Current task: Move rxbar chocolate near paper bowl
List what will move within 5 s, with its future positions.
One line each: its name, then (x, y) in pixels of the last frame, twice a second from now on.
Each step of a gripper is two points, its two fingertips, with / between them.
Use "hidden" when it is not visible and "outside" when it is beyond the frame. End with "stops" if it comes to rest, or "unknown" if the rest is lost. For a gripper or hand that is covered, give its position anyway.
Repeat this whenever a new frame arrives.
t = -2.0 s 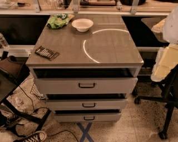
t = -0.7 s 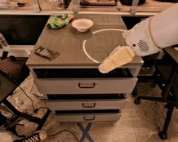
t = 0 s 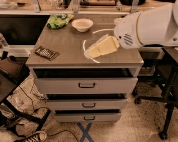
robot gripper with yellow fingers: (87, 55)/(115, 21) (81, 56)/(109, 23) (60, 56)/(90, 27) (44, 55)/(75, 29) (36, 54)/(65, 29) (33, 56)/(60, 33) (33, 59)/(57, 38) (33, 60)/(51, 43) (33, 59)/(47, 45) (34, 58)/(44, 46) (34, 57)/(42, 47)

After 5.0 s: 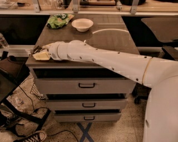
robot gripper with yellow fingers: (34, 57)/(42, 47) (34, 57)/(42, 47) (34, 57)/(42, 47) (34, 57)/(42, 47) (34, 57)/(42, 47) (34, 57)/(42, 47) (34, 56)/(42, 47) (34, 57)/(46, 45) (34, 59)/(57, 40) (35, 60)/(58, 40) (37, 61)/(57, 43)

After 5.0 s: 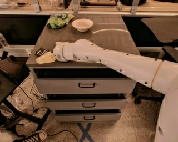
dark chocolate rxbar: (47, 54) (47, 54) (47, 54) (47, 54) (51, 47) (60, 37) (74, 26) (86, 22) (90, 20) (97, 17) (109, 12)
robot gripper with yellow fingers: (37, 61)/(57, 43) (38, 58)/(50, 46) (40, 55)/(46, 49) (40, 55)/(46, 49) (44, 49)/(50, 42) (53, 38)/(59, 32) (66, 26)/(72, 21) (80, 22)/(85, 17) (84, 20)/(89, 15) (91, 17)/(95, 13) (103, 12)/(106, 9)

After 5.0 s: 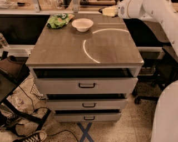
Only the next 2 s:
dark chocolate rxbar: (109, 12) (111, 16) (112, 20) (112, 23) (112, 27)
robot gripper with yellow fingers: (103, 12)/(106, 9) (106, 16)/(109, 13) (107, 18)/(112, 13) (107, 18)/(115, 12) (107, 19)/(117, 12)

